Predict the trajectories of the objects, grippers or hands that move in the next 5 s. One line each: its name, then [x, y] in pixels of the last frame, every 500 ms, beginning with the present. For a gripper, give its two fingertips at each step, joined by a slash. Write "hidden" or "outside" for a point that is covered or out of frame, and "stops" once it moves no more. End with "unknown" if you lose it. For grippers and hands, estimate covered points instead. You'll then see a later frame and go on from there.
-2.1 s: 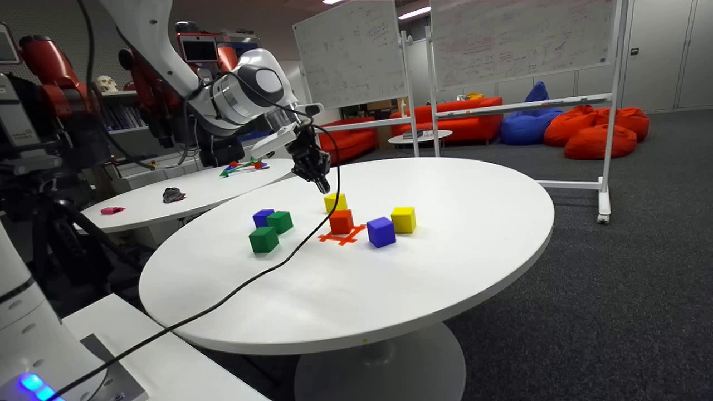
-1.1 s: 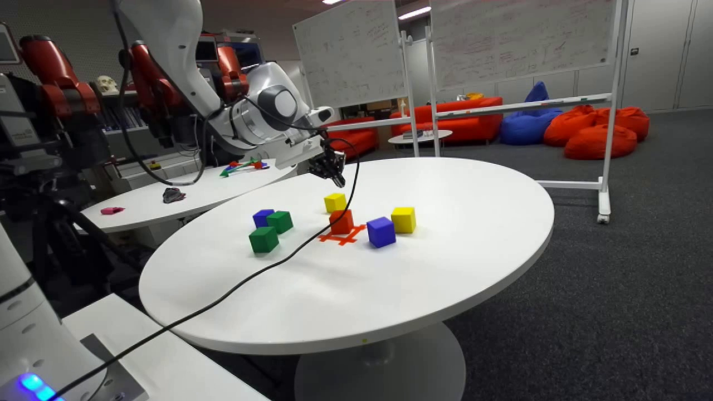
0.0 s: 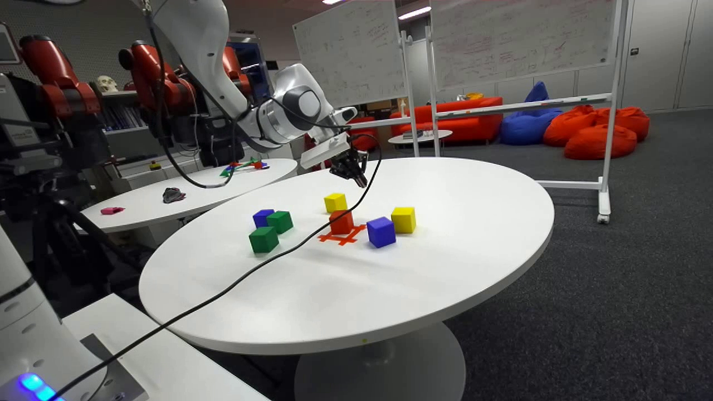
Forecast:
gripper: [365, 186]/[365, 186] [371, 191]/[371, 191] [375, 198]/[375, 198] [372, 198]/[371, 198] [359, 198]/[359, 198] [360, 204]/[360, 204] [360, 208]/[360, 208] [363, 210]/[362, 210] [364, 211]/[364, 211] [364, 211]/[364, 211] [353, 215]/[353, 215]

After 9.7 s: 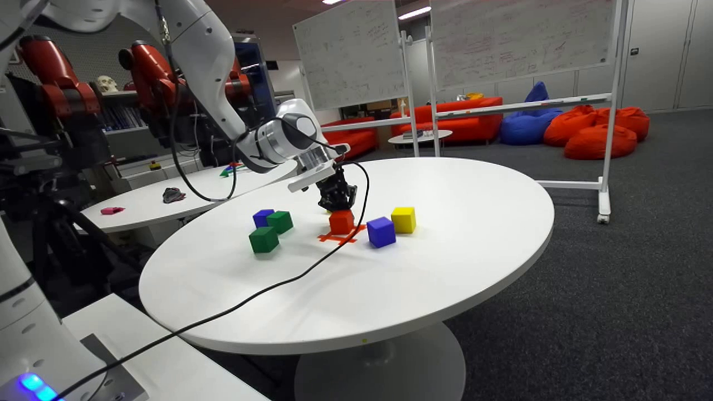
gripper: [352, 222]/[352, 222] [353, 222]/[352, 222] [348, 213]/[348, 213] [344, 207]/[344, 207] [344, 208]/[344, 208] [346, 212]/[345, 213] [346, 213]/[346, 213] [345, 212]/[345, 212] [340, 176]/[340, 177] [334, 155]/[334, 155] [334, 156]/[334, 156]

